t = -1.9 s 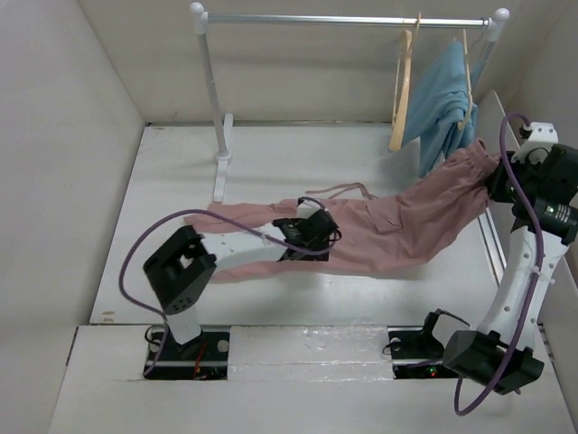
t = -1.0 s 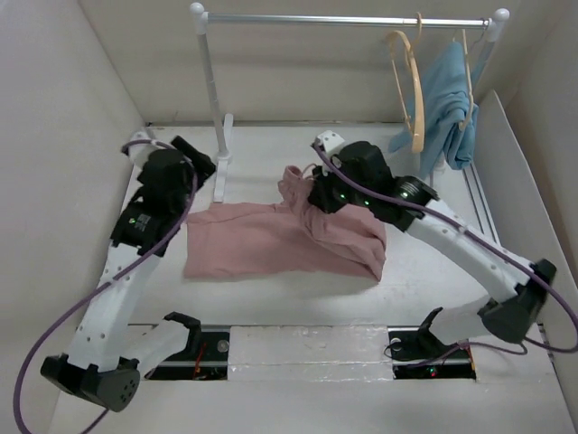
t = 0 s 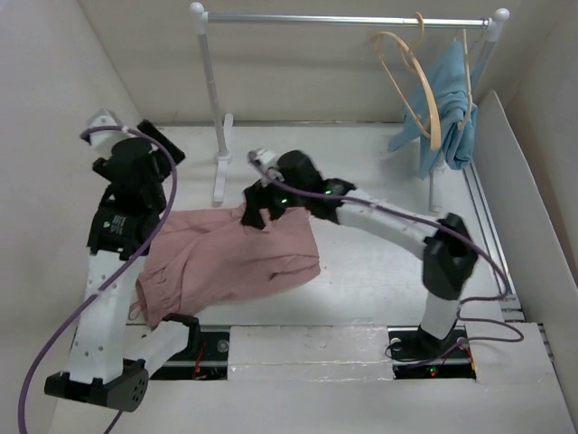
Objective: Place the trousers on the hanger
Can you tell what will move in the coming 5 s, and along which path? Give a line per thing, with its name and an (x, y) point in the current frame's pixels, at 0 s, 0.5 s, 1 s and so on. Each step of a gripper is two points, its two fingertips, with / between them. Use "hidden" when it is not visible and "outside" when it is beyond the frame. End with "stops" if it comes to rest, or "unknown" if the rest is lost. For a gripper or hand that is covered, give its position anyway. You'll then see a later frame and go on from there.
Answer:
pink trousers: (226, 257) (233, 255) (235, 255) (240, 243) (245, 237) (246, 235) (246, 235) (249, 232) (248, 225) (243, 223) (237, 226)
wooden hanger: (414, 80) (415, 79) (413, 78) (414, 78) (414, 78) (412, 79) (409, 80) (406, 81) (403, 82) (399, 83) (396, 83)
robot's left gripper: (142, 162)/(171, 141) (235, 204)/(259, 201) (264, 214)/(279, 213) (279, 201)/(281, 201) (253, 198)/(279, 194) (151, 252)/(166, 224) (168, 281)/(179, 250) (178, 266)/(179, 263) (171, 215)/(172, 212) (152, 225)/(162, 206) (131, 204)/(150, 176)
robot's right gripper: (241, 223)/(256, 209) (306, 259)/(315, 248) (313, 255)/(313, 255) (325, 266)/(325, 266) (326, 237)/(340, 224) (325, 227)/(339, 213) (327, 240)/(338, 223) (329, 240)/(339, 223) (335, 237)/(346, 222) (326, 223)/(341, 209) (303, 236)/(310, 228)

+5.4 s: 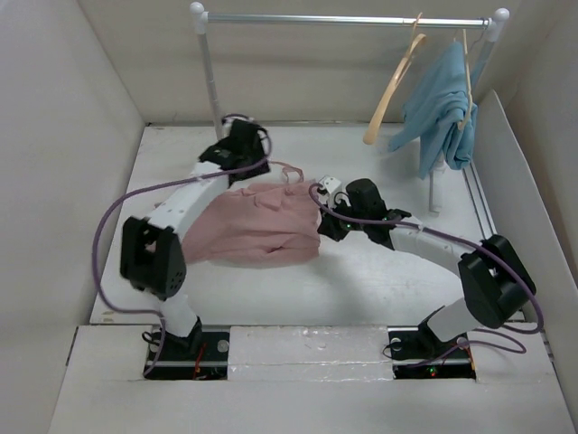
pink trousers: (237, 226) (237, 226) (237, 226) (237, 226) (240, 229) (243, 233) (245, 231) (247, 232) (251, 238) stops
robot's left gripper: (240, 174)/(260, 168) (293, 185)/(315, 186) (297, 192)/(308, 193) (302, 195)/(304, 195) (302, 195)/(304, 194) (304, 196)/(306, 196) (298, 173)/(323, 173) (269, 210)/(277, 208) (240, 237)/(250, 235) (262, 215)/(267, 214) (270, 271)/(272, 270)
robot's right gripper: (317, 231)/(318, 230) (308, 251)/(313, 245) (310, 241)/(313, 238) (313, 240)/(313, 240) (320, 262)/(320, 262) (322, 266)/(322, 266) (329, 258)/(333, 252) (318, 242)/(319, 241) (328, 263)/(328, 263) (322, 232)/(322, 232) (319, 216)/(319, 216)

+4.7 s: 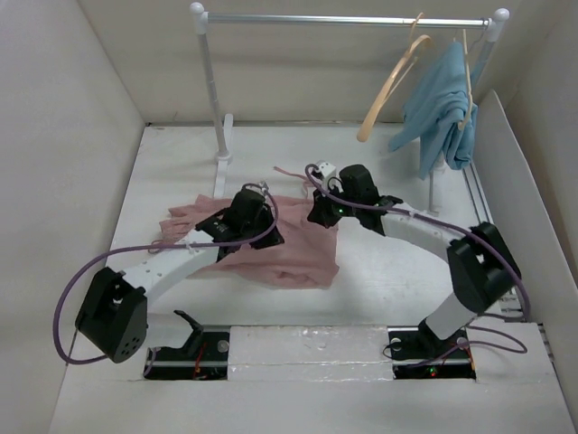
wooden hanger: (395, 80) (395, 81) (395, 82) (396, 82) (396, 82) (396, 82) (397, 79) (400, 66) (390, 83) (373, 129) (365, 162)
robot's left gripper: (281, 239)/(283, 239) (269, 273)/(272, 272) (278, 221)/(281, 220) (252, 230)/(254, 228) (254, 183)/(257, 182) (248, 187)/(257, 186) (248, 204)/(257, 202) (250, 204)/(259, 203) (262, 137)/(284, 137) (331, 145)/(355, 148) (350, 157)/(365, 157)
robot's right gripper: (308, 218)/(308, 218) (316, 213)/(316, 213) (305, 217)/(305, 217) (318, 254)/(324, 250) (355, 125)/(355, 125) (387, 85)/(409, 82) (374, 100)/(390, 101) (376, 96)/(378, 96) (371, 116)/(372, 116) (361, 169)/(363, 168) (352, 202)/(353, 201)

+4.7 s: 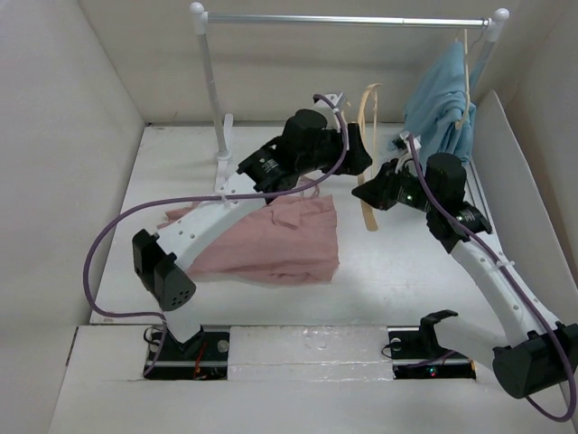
pink trousers: (255, 240) (255, 240) (255, 240) (255, 240) (255, 240) (255, 240) (258, 239) (286, 235) (309, 231) (312, 230) (315, 212)
wooden hanger: (366, 152) (364, 171) (356, 198) (346, 220) (341, 230) (338, 231) (334, 228) (321, 229) (306, 231) (303, 228) (315, 196)
robot's left gripper: (347, 157)/(370, 159) (355, 163)/(369, 162) (365, 176)/(369, 176) (343, 219)/(347, 218) (337, 224)/(340, 223) (331, 223)/(334, 222) (329, 223)/(333, 222) (315, 222)/(318, 221) (297, 224)/(301, 223) (299, 218)/(303, 218) (314, 190)/(318, 189)
robot's right gripper: (353, 189)/(354, 188) (355, 206)/(356, 205) (353, 223)/(362, 218) (368, 234)/(368, 234) (347, 235)/(349, 234) (327, 239)/(338, 236) (328, 239)/(328, 239) (367, 215)/(367, 215) (386, 217)/(386, 217) (385, 222)/(385, 222) (382, 206)/(402, 200)

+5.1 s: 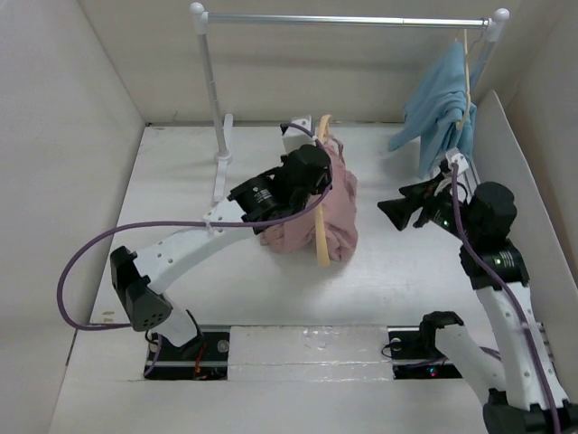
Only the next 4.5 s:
pink trousers: (316, 206) (319, 208) (321, 193) (326, 172) (375, 122) (393, 109) (400, 108) (395, 116) (393, 131) (396, 145)
wooden hanger: (320, 185) (324, 187) (325, 169) (330, 145) (377, 91) (404, 73) (415, 71) (416, 78) (422, 83) (426, 87)
robot's left gripper: (320, 171)/(324, 170) (329, 168)/(333, 168) (324, 168)/(329, 168) (312, 136)/(353, 134) (225, 162)/(258, 157) (234, 207)/(268, 201) (232, 210)/(266, 204) (235, 210)/(270, 204) (244, 205)/(281, 199) (247, 196)/(284, 191)
robot's right gripper: (378, 201)/(397, 189) (316, 213)/(330, 199) (309, 210)/(309, 210) (310, 173)/(311, 173) (356, 105)/(357, 105) (385, 81)/(385, 81) (396, 84)/(397, 85) (395, 84)/(399, 88) (431, 84)/(454, 91) (428, 172)/(460, 177)

